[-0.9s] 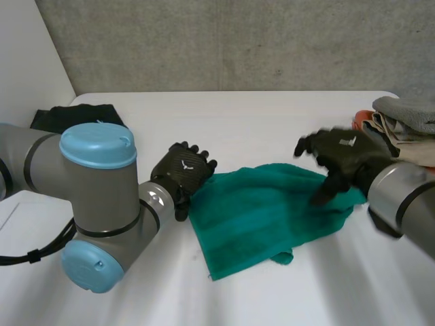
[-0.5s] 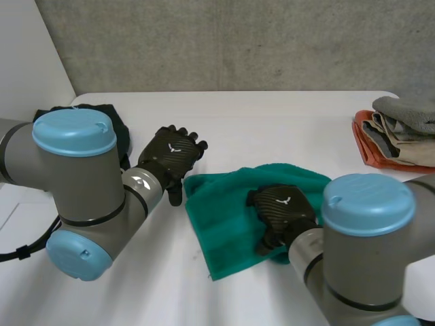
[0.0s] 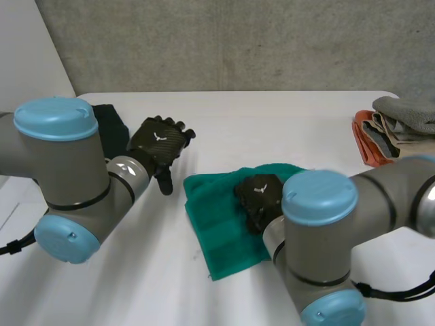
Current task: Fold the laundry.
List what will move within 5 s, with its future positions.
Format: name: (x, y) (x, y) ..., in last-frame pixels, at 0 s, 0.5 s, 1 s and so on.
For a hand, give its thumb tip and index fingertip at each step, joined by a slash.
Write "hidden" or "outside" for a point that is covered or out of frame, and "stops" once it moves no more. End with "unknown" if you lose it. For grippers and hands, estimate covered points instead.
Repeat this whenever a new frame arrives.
green towel: (264, 213) (263, 208) (247, 190) (272, 151) (235, 145) (221, 193) (221, 181) (221, 170) (224, 129) (230, 74) (232, 140)
left robot hand: (167, 192)/(192, 135) (161, 182)/(184, 124) (185, 208)/(206, 160) (260, 232)/(265, 205) (162, 122)/(168, 98) (177, 191)/(191, 139) (153, 173)/(166, 134) (129, 156)/(140, 129) (102, 99)/(114, 84) (83, 30)/(98, 19) (110, 147)/(128, 112)
right robot hand: (253, 230)/(239, 200) (255, 220)/(244, 196) (257, 150)/(244, 129) (293, 54)/(283, 36) (343, 100)/(333, 85) (319, 176)/(307, 134) (328, 165)/(314, 131) (337, 153)/(320, 129) (342, 147)/(324, 128) outside (344, 196)/(326, 164)

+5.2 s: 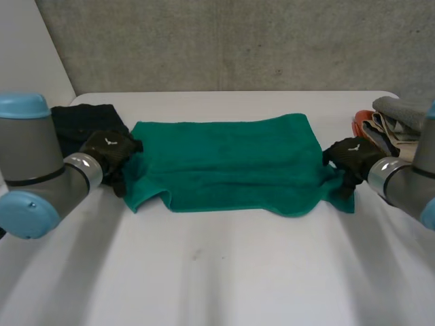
green towel: (232, 166) (232, 165) (230, 163) (225, 114) (219, 64) (214, 15) (219, 68) (224, 121) (229, 164) (236, 169) (243, 174)
left robot hand: (120, 194)/(141, 149) (122, 208)/(136, 177) (131, 194)/(141, 171) outside outside outside outside outside (110, 225)/(129, 195) (108, 215)/(126, 190) (106, 205)/(124, 186)
right robot hand: (344, 196)/(326, 164) (361, 212)/(346, 184) (345, 200)/(328, 173) outside outside outside outside outside (367, 190)/(356, 176) (382, 202)/(368, 189) (397, 214)/(380, 203)

